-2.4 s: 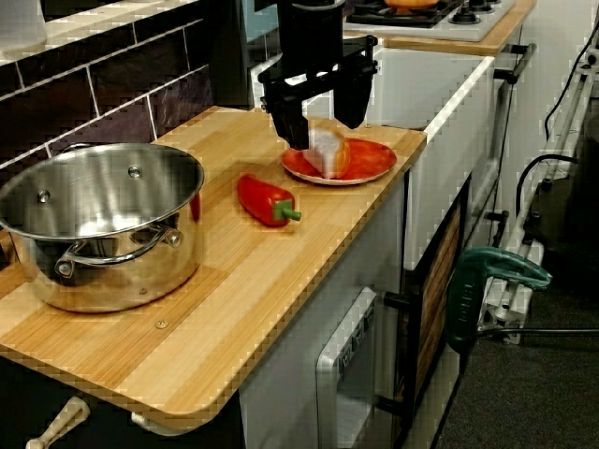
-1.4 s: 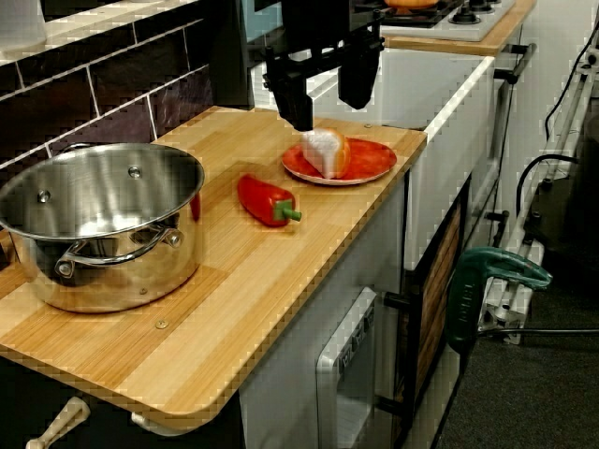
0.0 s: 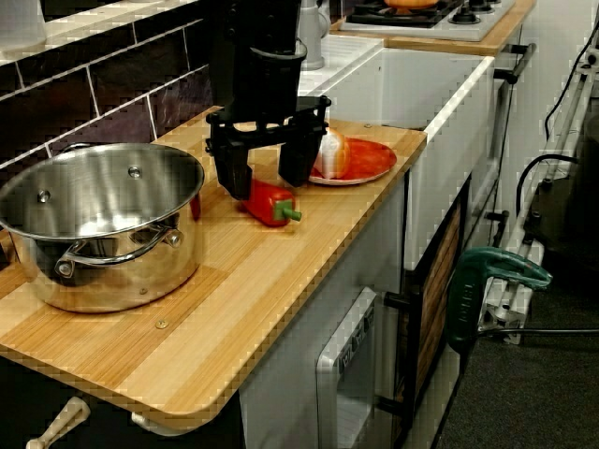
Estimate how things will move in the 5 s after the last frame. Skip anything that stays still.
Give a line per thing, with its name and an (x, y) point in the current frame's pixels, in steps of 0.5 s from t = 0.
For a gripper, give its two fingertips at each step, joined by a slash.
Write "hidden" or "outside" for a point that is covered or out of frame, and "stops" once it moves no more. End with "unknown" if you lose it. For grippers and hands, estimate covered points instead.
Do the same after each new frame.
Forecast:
red toy pepper: (268, 200) (278, 199) (272, 185) (239, 150) (207, 116) (173, 151) (110, 223) (77, 247) (92, 251) stops
black robot gripper: (241, 197)/(294, 183) (255, 200)/(294, 187) (249, 189)/(281, 175) (213, 155)/(246, 140) (177, 121)/(211, 105) (131, 120)/(175, 101) (117, 143)/(175, 120) (172, 142)/(231, 117) (232, 123)/(289, 101) (270, 133)/(324, 117) (309, 144)/(358, 133)

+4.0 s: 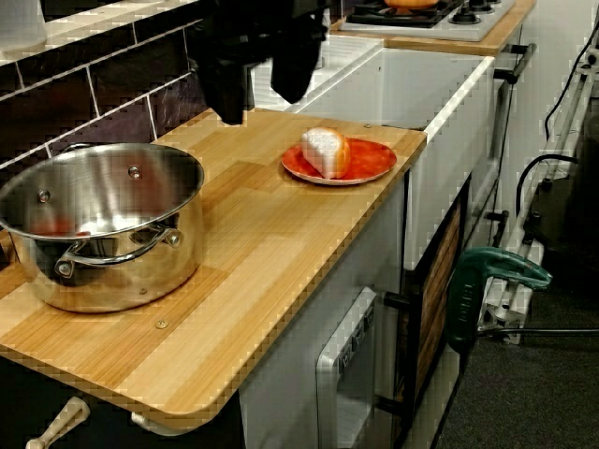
white and orange toy sushi: (326, 152) (326, 152) (326, 152) (325, 152) (324, 152) (323, 152) (319, 152) (312, 148) (289, 131) (274, 135) (264, 152)
black robot gripper: (232, 123)/(289, 101) (270, 133)/(324, 117) (309, 144)/(358, 133) (319, 150)/(367, 141) (311, 153)/(359, 143) (306, 156)/(352, 146) (307, 159)/(348, 149) (304, 159)/(341, 149) (277, 144)/(317, 130) (260, 144)/(303, 127) (249, 154)/(295, 136)

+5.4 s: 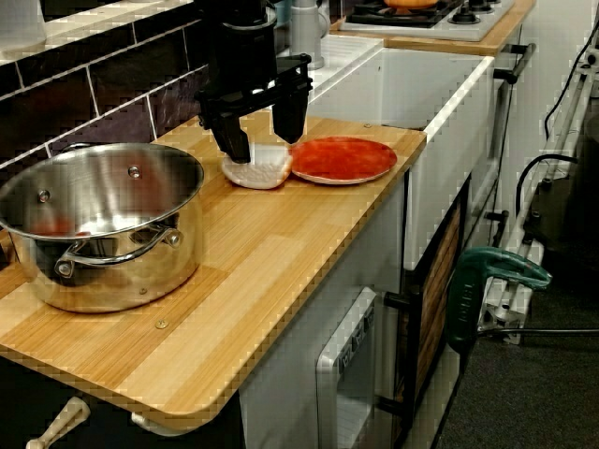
white and orange toy sushi: (256, 166) (261, 164) (266, 165) (270, 166) (273, 166) (248, 151) (222, 135) (211, 132) (210, 139) (210, 146) (210, 148)
black robot gripper: (241, 162)/(289, 142) (241, 167)/(290, 147) (233, 171)/(283, 152) (240, 177)/(283, 158) (256, 182)/(289, 166) (229, 166)/(265, 151) (203, 150)/(240, 135) (195, 147)/(235, 131) (199, 153)/(244, 136) (202, 159)/(252, 140) (190, 150)/(241, 127)

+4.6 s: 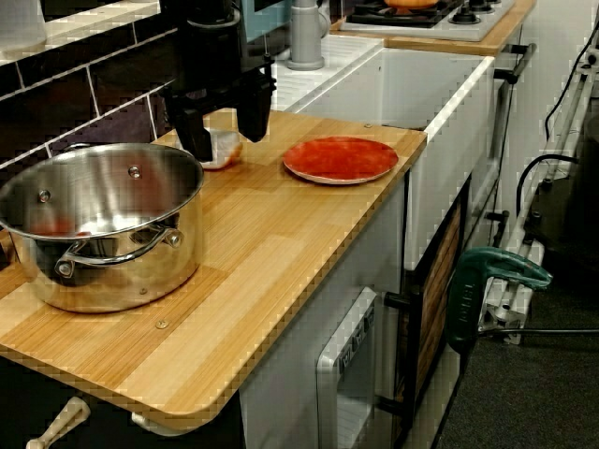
black robot gripper: (203, 160)/(254, 140) (187, 147)/(238, 123) (170, 134)/(222, 106) (145, 135)/(198, 101) (142, 154)/(194, 119) (147, 177)/(197, 140) (142, 194)/(191, 155) (121, 205)/(171, 162) (97, 217)/(146, 174) (82, 229)/(133, 189) (74, 240)/(128, 204)

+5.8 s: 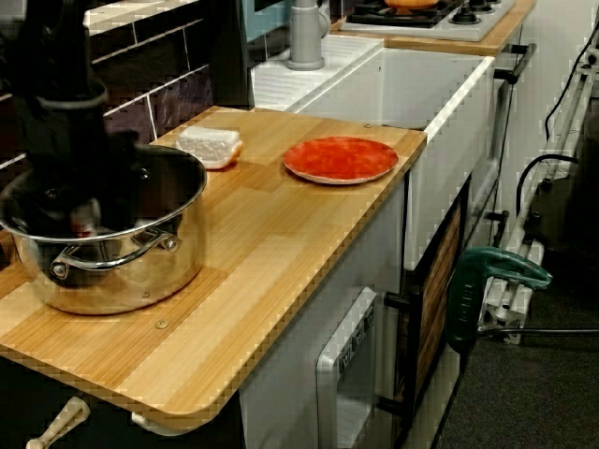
red toy pepper: (95, 253) (107, 248) (119, 244) (131, 239) (139, 216) (146, 185) (168, 142) (193, 102) (218, 85) (245, 72) (284, 76)
stainless steel pot: (104, 228) (109, 227) (113, 225) (118, 224) stops
black robot gripper: (62, 258)/(120, 228) (75, 260)/(125, 229) (88, 261)/(130, 231) (100, 263)/(136, 232) (105, 243)/(133, 210) (103, 209)/(130, 176) (122, 163)/(152, 132) (147, 121)/(179, 92) (173, 101)/(205, 76) (202, 87)/(233, 63) (241, 90)/(271, 67)

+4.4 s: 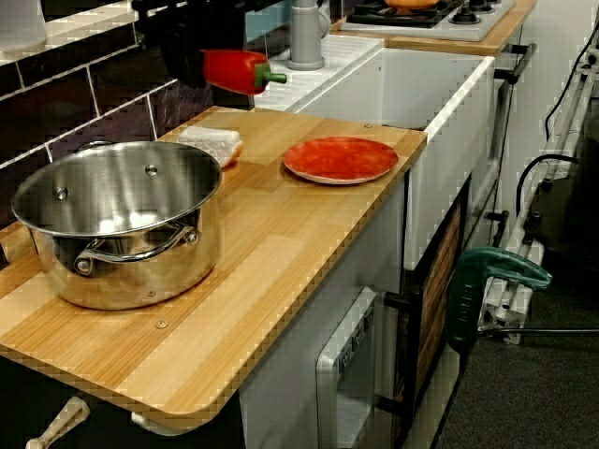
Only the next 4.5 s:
red toy pepper: (238, 71) (276, 75) (308, 82) (330, 92) (352, 102) (351, 111) (350, 137) (353, 152) stops
black robot gripper: (194, 86)/(226, 63) (233, 89)/(264, 66) (266, 94)/(295, 72) (289, 102)/(318, 81) (312, 109)/(340, 91) (312, 120)/(339, 100) (312, 135)/(342, 122) (310, 145)/(346, 133) (307, 142)/(348, 126) (299, 135)/(340, 117)

